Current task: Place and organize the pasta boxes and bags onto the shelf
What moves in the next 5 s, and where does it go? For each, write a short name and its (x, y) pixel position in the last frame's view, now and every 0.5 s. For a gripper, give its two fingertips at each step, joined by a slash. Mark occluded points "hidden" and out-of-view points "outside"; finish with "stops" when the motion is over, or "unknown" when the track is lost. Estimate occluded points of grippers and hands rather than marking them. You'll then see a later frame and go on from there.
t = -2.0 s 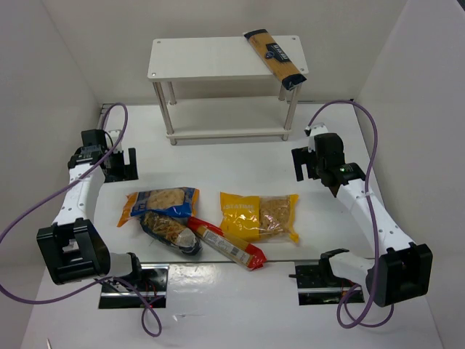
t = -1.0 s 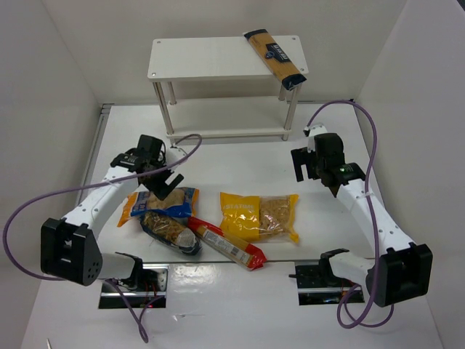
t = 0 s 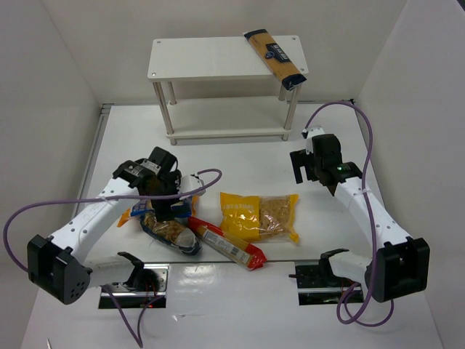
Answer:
blue and orange pasta bag: (160, 204) (161, 204) (162, 204) (164, 200) (172, 190) (175, 182) (172, 175) (161, 165) (163, 169) (175, 182) (181, 190)
robot's left gripper: (166, 196)/(172, 219) (169, 196)/(174, 219) (169, 189)/(176, 211) (172, 198)/(174, 204) (182, 181)/(183, 184) (180, 170)/(182, 172) (174, 163)/(175, 165) (159, 151)/(160, 153) (162, 156)/(163, 158) (183, 175)/(183, 177) (187, 179)/(188, 181)
robot's right gripper: (299, 174)/(324, 168) (299, 174)/(324, 168) (299, 174)/(324, 168) (299, 175)/(323, 168) (298, 175)/(323, 168) (291, 177)/(315, 168) (264, 189)/(280, 172) (224, 176)/(230, 157) (210, 173)/(208, 159) (214, 174)/(209, 159) (217, 178)/(211, 162)

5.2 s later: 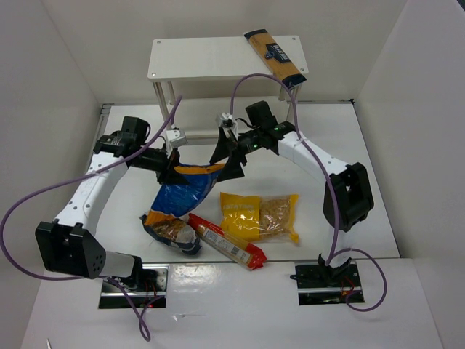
blue and orange pasta bag: (182, 191) (179, 192) (177, 194) (177, 195) (190, 183) (207, 166) (225, 177) (227, 185) (225, 185) (225, 184) (229, 180)
robot's left gripper: (189, 180)/(190, 182) (188, 180)/(189, 182) (188, 181)/(189, 183) (186, 183)/(187, 185) (155, 146)/(172, 163) (125, 155)/(150, 160) (119, 154)/(146, 158) stops
robot's right gripper: (216, 180)/(209, 164) (208, 190)/(201, 173) (204, 196)/(196, 178) (198, 196)/(195, 186) (205, 195)/(204, 185) (217, 171)/(221, 161) (225, 175)/(228, 165) (230, 182)/(232, 173) (226, 201)/(231, 176) (227, 203)/(232, 179) (220, 201)/(223, 182)

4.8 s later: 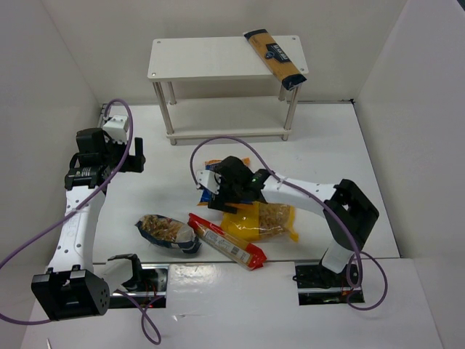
blue and orange pasta bag: (226, 183) (234, 175) (241, 177) (245, 172) (246, 172) (246, 171) (243, 172) (240, 182) (243, 168) (248, 151) (245, 135)
robot's right gripper: (223, 207)/(227, 183) (245, 192)/(251, 175) (257, 179)/(267, 155) (240, 194)/(247, 171) (242, 191)/(249, 168) (245, 187)/(252, 165) (244, 171)/(245, 168) (237, 184)/(237, 180) (240, 163)/(241, 160) (246, 146)/(247, 144) (241, 132)/(242, 129)

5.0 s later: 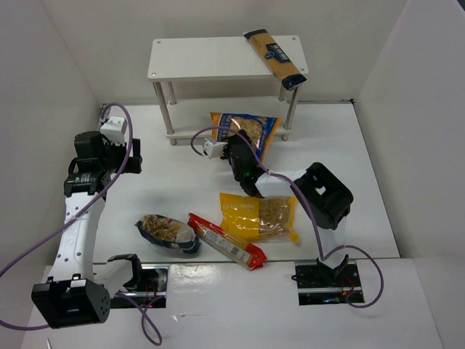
blue and orange pasta bag: (245, 135) (250, 122) (246, 121) (247, 114) (251, 108) stops
robot's left gripper: (113, 155)/(141, 158) (110, 156)/(137, 158) (111, 157)/(138, 159) (110, 157)/(137, 159) (110, 158)/(137, 160) (110, 158)/(137, 160) (110, 157)/(137, 159) (111, 156)/(138, 159) (111, 162)/(138, 164) (111, 170)/(138, 171) (107, 170)/(134, 171)
robot's right gripper: (241, 132)/(242, 129) (246, 118)/(247, 116) (243, 116)/(244, 113) (244, 110)/(245, 108) (248, 105)/(251, 97) (249, 113)/(254, 100) (240, 121)/(247, 106) (247, 155)/(260, 135) (289, 170)/(310, 153) (316, 169)/(342, 166) (322, 168)/(348, 167)

